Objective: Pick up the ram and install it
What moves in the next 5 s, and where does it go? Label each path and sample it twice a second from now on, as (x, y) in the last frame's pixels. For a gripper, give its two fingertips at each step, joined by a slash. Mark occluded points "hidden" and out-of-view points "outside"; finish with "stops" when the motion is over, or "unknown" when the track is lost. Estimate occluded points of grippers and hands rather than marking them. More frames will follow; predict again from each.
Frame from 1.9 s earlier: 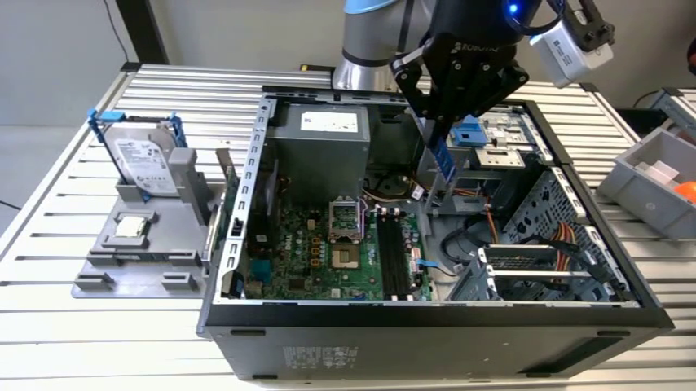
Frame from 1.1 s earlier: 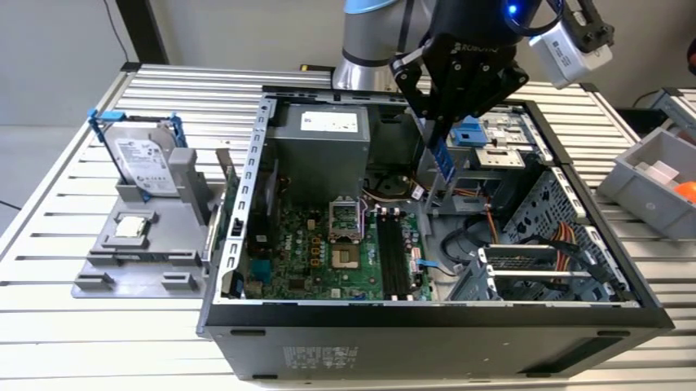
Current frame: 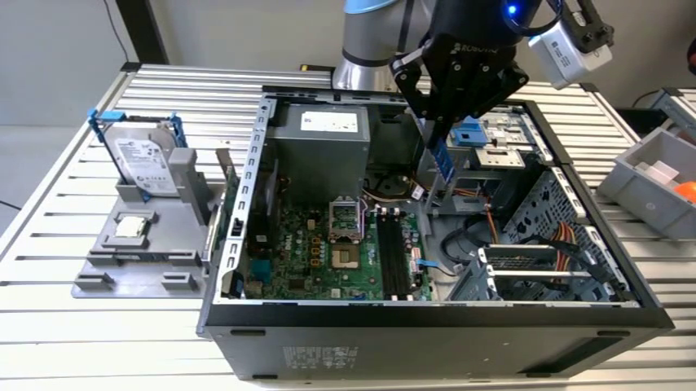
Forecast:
blue RAM stick: (432, 139) (432, 140) (431, 142) (430, 145) (430, 148) (429, 150) (428, 153) (428, 155) stops
gripper: (432, 143)/(432, 143) (432, 144)/(432, 144) (431, 146)/(431, 146) (430, 149)/(430, 149) (429, 152)/(429, 152) (429, 154)/(429, 154) (428, 156)/(428, 156) stops

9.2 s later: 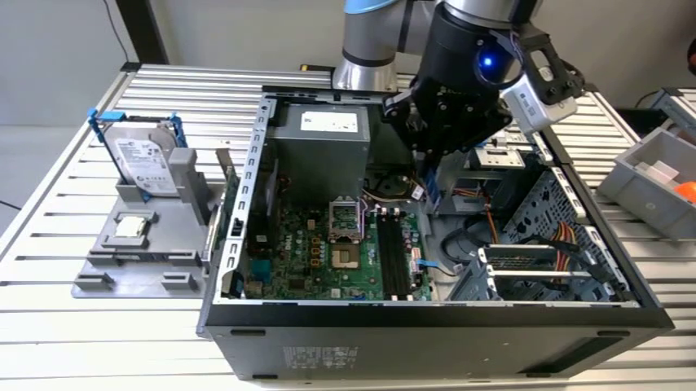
blue RAM stick: (424, 169) (424, 172) (423, 174) (422, 176) (422, 178) (422, 179) (422, 180) (421, 181) (421, 183) stops
gripper: (424, 172)/(424, 172) (424, 175)/(424, 175) (423, 177)/(423, 177) (422, 179)/(422, 179) (422, 180)/(422, 180) (421, 181)/(421, 181) (421, 182)/(421, 182) (421, 183)/(421, 183) (420, 184)/(420, 184) stops

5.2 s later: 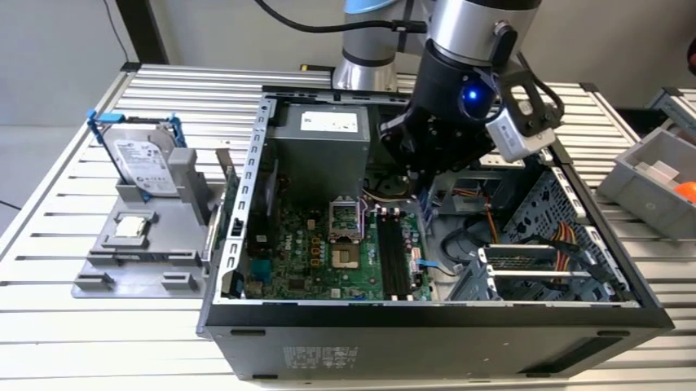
blue RAM stick: (419, 189) (417, 192) (415, 195) (413, 199) (411, 202) (408, 204) (406, 208) (403, 212) (403, 216) (402, 220) (405, 225)
gripper: (419, 190)/(419, 190) (417, 191)/(417, 191) (415, 194)/(415, 194) (412, 197)/(412, 197) (411, 200)/(411, 200) (407, 202)/(407, 202) (406, 204)/(406, 204) (403, 208)/(403, 208) (401, 212)/(401, 212) (402, 216)/(402, 216) (405, 220)/(405, 220)

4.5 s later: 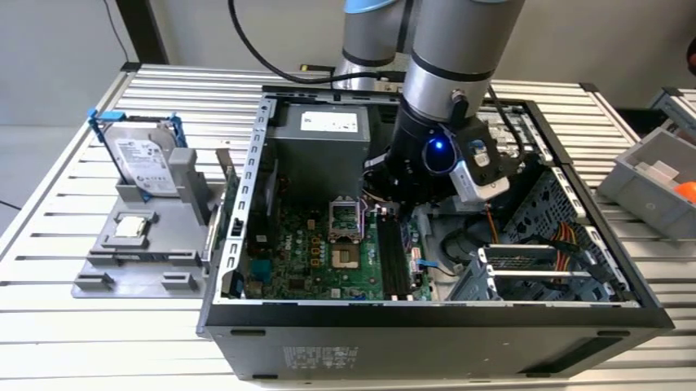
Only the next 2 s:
blue RAM stick: (402, 220) (405, 225) (408, 230) (411, 235) (413, 239)
gripper: (402, 216)/(402, 216) (405, 220)/(405, 220) (417, 225)/(417, 225) (416, 231)/(416, 231) (413, 237)/(413, 237)

